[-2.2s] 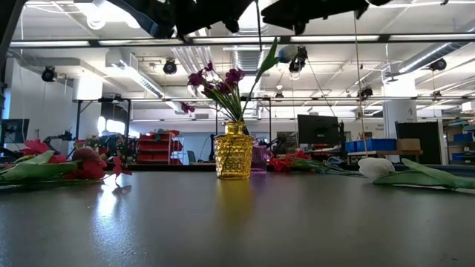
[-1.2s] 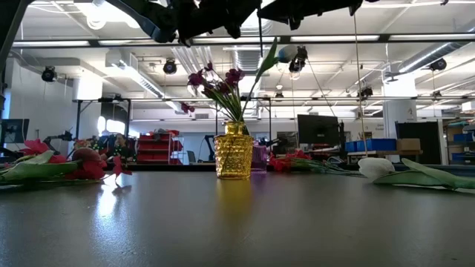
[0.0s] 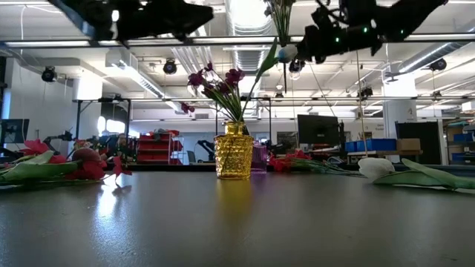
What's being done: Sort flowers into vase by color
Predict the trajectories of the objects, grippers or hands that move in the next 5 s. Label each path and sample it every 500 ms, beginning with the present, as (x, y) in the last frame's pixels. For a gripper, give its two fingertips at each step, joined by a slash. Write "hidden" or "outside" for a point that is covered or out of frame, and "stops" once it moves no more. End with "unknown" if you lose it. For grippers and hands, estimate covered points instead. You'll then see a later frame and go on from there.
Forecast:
purple flower bunch: (282, 22) (273, 51) (279, 50) (286, 49) (274, 70) (265, 71) (257, 73) (256, 77) (258, 87) stops
left gripper: (213, 8)/(214, 16) (179, 17)/(178, 24) (170, 22)/(167, 30) stops
right gripper: (281, 53)/(283, 57) (269, 80)/(270, 83) (272, 80)/(274, 83) (279, 77)/(281, 80) (265, 93)/(267, 96) (256, 95)/(258, 98) (252, 102)/(253, 105) (252, 108)/(254, 111) (252, 113)/(254, 116) stops

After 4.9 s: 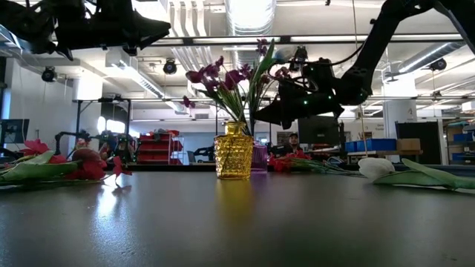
purple flower bunch: (260, 88) (261, 90) (262, 95) (259, 96) (260, 97) (264, 98) (272, 99) (284, 96) stops
white tulip: (255, 85) (255, 83) (255, 77) (255, 75) (259, 75) (273, 79) (288, 77) (295, 74) stops
left gripper: (170, 24)/(168, 32) (171, 24)/(168, 33) (171, 24)/(168, 33) (171, 25)/(169, 33) (171, 25)/(169, 33) (171, 27)/(170, 35) (171, 28)/(170, 36) (171, 30)/(170, 38) (174, 29)/(174, 37) (172, 61)/(167, 65) (108, 63)/(86, 50)
right gripper: (252, 114)/(254, 117) (255, 111)/(257, 113) (254, 97)/(255, 101) (252, 96)/(254, 99) (252, 96)/(259, 106) (262, 88)/(268, 98) (275, 80)/(280, 89) (292, 68)/(298, 76) (307, 70)/(310, 73) (319, 76)/(321, 80) (321, 70)/(323, 73)

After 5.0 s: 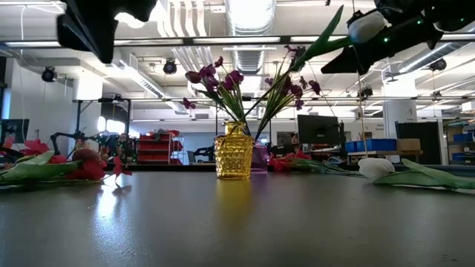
purple flower bunch: (284, 96) (284, 96) (284, 96) (284, 96) (284, 96) (284, 96) (284, 96) (284, 96) (285, 96) (290, 96) (295, 96)
purple flower bunch: (223, 100) (223, 100) (223, 100) (223, 100) (223, 100) (223, 100) (223, 100) (223, 100) (226, 101) (231, 102) (236, 104)
dark pink tulip: (33, 169) (33, 169) (36, 169) (40, 169) (45, 168) (100, 106) (152, 45) (202, 11) (235, 8) (243, 24) (251, 40)
red flower bunch: (59, 166) (59, 166) (60, 166) (61, 166) (62, 166) (75, 167) (90, 168) (96, 169) stops
purple glass vase: (254, 157) (254, 157) (254, 157) (254, 157) (254, 157) (254, 157) (254, 157) (254, 157) (256, 157) (261, 157) (267, 157)
left gripper: (108, 63)/(86, 50) (50, 71)/(25, 73) (21, 92)/(0, 98) (12, 122)/(0, 125) (4, 152)/(0, 152) (68, 107)/(62, 108) (142, 50)/(137, 54) (204, 20)/(201, 26) (239, 20)/(237, 26) (248, 38)/(246, 42) (256, 55)/(254, 59)
right gripper: (321, 70)/(323, 73) (320, 71)/(321, 75) (319, 72)/(320, 75) (319, 71)/(320, 75) (318, 71)/(320, 75) (318, 72)/(320, 76) (324, 61)/(326, 66) (327, 56)/(329, 60) (326, 57)/(328, 61) (325, 60)/(327, 64) (324, 63)/(326, 68)

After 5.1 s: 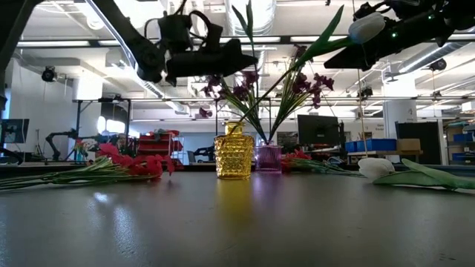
dark pink tulip: (252, 43) (255, 48) (258, 52) (265, 70) (266, 81) (266, 81) (266, 85) (260, 96) (255, 99) stops
left gripper: (258, 59)/(256, 62) (266, 58)/(260, 63) (274, 57)/(265, 63) (284, 73)/(271, 79) (282, 85)/(270, 90) (282, 87)/(270, 91) (283, 93)/(264, 87) (284, 101)/(258, 86) (284, 101)/(256, 86) (282, 101)/(255, 85) (272, 98)/(249, 78)
right gripper: (324, 64)/(326, 68) (321, 48)/(323, 53) (318, 33)/(321, 39) stops

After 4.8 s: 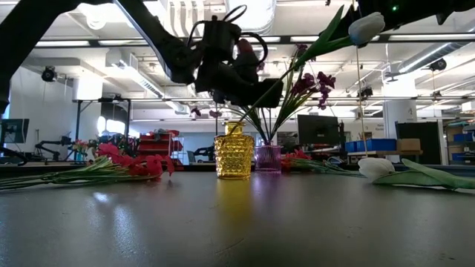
white tulip: (294, 71) (294, 71) (294, 71) (294, 71) (289, 73) (276, 77) (235, 82) (201, 87) stops
yellow glass vase: (234, 152) (234, 152) (234, 152) (234, 152) (230, 152) (222, 153) (201, 153) (183, 154) stops
left gripper: (279, 102)/(255, 84) (262, 93)/(240, 68) (236, 84)/(214, 67) (208, 79)/(188, 70) (189, 79)/(175, 75) (188, 78)/(181, 79) (187, 79)/(184, 82) (187, 81)/(185, 84) (187, 82)/(185, 85) stops
right gripper: (318, 33)/(321, 39) (318, 33)/(321, 39) (319, 36)/(322, 41) (321, 57)/(324, 62) (317, 95)/(321, 101) (302, 117)/(309, 128) (287, 130)/(302, 141) (283, 134)/(302, 142) (286, 136)/(301, 145) (281, 137)/(296, 151) (277, 138)/(291, 157)

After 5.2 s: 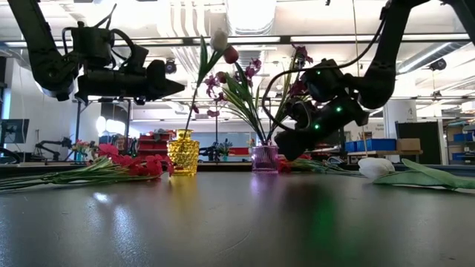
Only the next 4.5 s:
white tulip: (200, 86) (200, 86) (200, 86) (200, 86) (200, 86) (200, 86) (210, 83) (219, 78) (218, 71) (217, 71)
yellow glass vase: (183, 154) (183, 154) (183, 154) (183, 154) (183, 154) (183, 154) (194, 153) (204, 153) (211, 153) (212, 153)
left gripper: (185, 86)/(183, 89) (185, 86)/(183, 89) (184, 88)/(183, 91) (177, 103)/(174, 106) (167, 128)/(164, 130) (168, 152)/(165, 154) (182, 145)/(178, 149) (196, 138)/(192, 146) (201, 141)/(197, 148) (196, 147)/(192, 150)
right gripper: (275, 139)/(289, 159) (270, 135)/(282, 156) (270, 133)/(277, 154) (275, 130)/(280, 142) (285, 123)/(289, 125) (298, 108)/(301, 111) (299, 112)/(302, 114) (300, 115)/(303, 117) (303, 115)/(305, 117) (304, 113)/(307, 116)

